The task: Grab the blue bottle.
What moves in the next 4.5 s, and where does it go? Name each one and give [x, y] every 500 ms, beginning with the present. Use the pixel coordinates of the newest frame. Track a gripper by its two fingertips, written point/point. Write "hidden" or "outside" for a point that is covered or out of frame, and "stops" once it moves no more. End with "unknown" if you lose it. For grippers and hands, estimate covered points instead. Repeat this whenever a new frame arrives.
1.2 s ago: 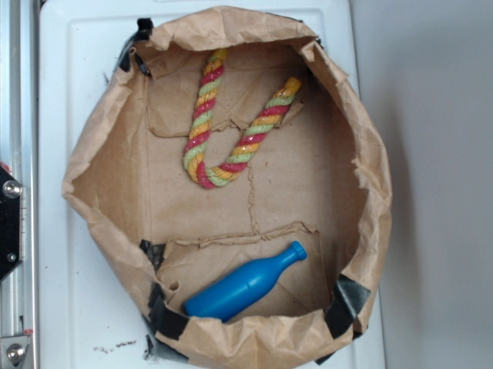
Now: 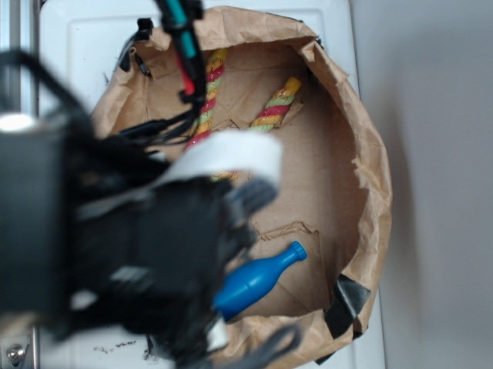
blue plastic bottle: [242, 286] [242, 286] [242, 286] [242, 286] [242, 286] [244, 288] [249, 294] [254, 298] [260, 284] [263, 216]
black robot gripper: [210, 340]/[189, 296] [259, 261]/[237, 215] [269, 283]/[233, 229] [270, 285]/[236, 232] [269, 294]/[238, 244] [263, 315]/[234, 267] [254, 327]/[230, 280] [259, 325]/[235, 284] [263, 311]/[239, 271] [268, 247]/[238, 207]

